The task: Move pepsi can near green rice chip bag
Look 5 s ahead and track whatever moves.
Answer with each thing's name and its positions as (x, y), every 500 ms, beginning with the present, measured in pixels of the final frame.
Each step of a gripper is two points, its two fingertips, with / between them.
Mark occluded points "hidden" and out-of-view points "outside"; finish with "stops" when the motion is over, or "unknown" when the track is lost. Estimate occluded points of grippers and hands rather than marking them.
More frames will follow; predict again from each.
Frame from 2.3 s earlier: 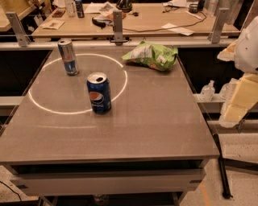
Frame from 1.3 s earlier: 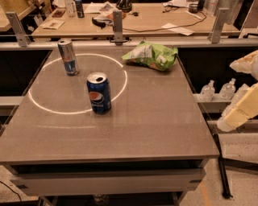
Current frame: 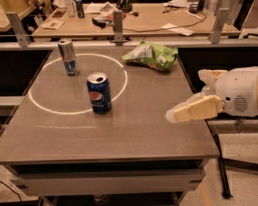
robot gripper: (169, 117)/(200, 74) (166, 117)/(195, 73) (158, 118)/(183, 70) (142, 122)/(160, 71) (129, 124)/(141, 74) (114, 122)/(128, 74) (101, 120)/(118, 72) (101, 119)/(117, 72) (100, 119)/(116, 71) (99, 122)/(119, 79) (94, 122)/(121, 83)

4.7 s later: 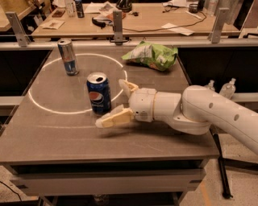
blue Pepsi can: (99, 93) (99, 93) (99, 93) (99, 93) (105, 93) (117, 91) (133, 83) (134, 82) (137, 77) (148, 71) (158, 68)
robot gripper: (98, 124)/(121, 82) (93, 120)/(120, 84) (91, 115)/(117, 85) (93, 106)/(107, 90) (100, 106)/(113, 91) (112, 104)/(126, 89) (127, 97)/(144, 80) (127, 94)/(144, 79) (129, 89)/(147, 76) (140, 80)/(158, 69) (148, 75)/(167, 68)

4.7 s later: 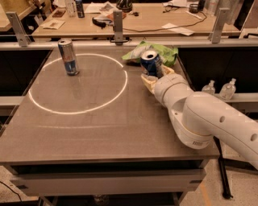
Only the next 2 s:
blue Pepsi can: (152, 68) (161, 67) (169, 66) stops
robot gripper: (143, 77)/(161, 67) (151, 75)/(170, 68) (159, 72)/(179, 70) stops

